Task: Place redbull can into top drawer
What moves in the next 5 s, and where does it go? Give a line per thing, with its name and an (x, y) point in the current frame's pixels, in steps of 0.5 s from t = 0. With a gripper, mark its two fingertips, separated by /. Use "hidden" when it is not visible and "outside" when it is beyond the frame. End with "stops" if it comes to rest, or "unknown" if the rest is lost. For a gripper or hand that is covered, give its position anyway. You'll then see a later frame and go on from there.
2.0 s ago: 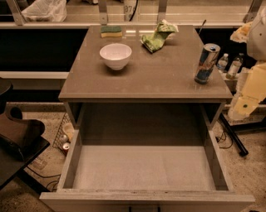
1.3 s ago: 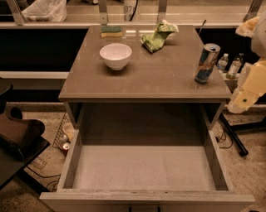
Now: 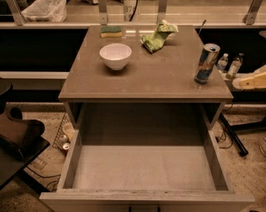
blue and silver Red Bull can: (207, 64) (207, 64) (207, 64) (207, 64) (207, 64) (201, 63) (194, 63) (193, 62) (192, 57) (189, 50) (188, 62)
robot gripper: (234, 84)/(264, 46) (231, 81)/(264, 48) (212, 84)/(264, 53) (195, 85)/(239, 61) (185, 83)/(223, 61) (184, 74)/(211, 58) (182, 65)/(198, 54) (184, 63)/(198, 53) (183, 58)/(197, 49) (179, 51)/(195, 40) (177, 65)/(195, 52)

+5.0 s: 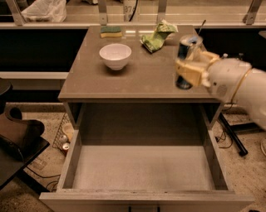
blue and silver Red Bull can: (188, 62) (191, 77) (179, 88) (143, 110) (130, 118) (122, 126) (114, 135) (112, 138) (107, 149) (106, 151) (105, 153)
robot gripper: (177, 65)/(195, 52) (179, 78)/(200, 66) (168, 89)/(187, 78) (134, 114)/(149, 100) (121, 123)/(136, 108) (115, 131)/(128, 117) (108, 140)/(121, 126) (106, 144)/(118, 130) (101, 154)/(112, 140) (99, 157)/(111, 140) (98, 160)/(109, 141)

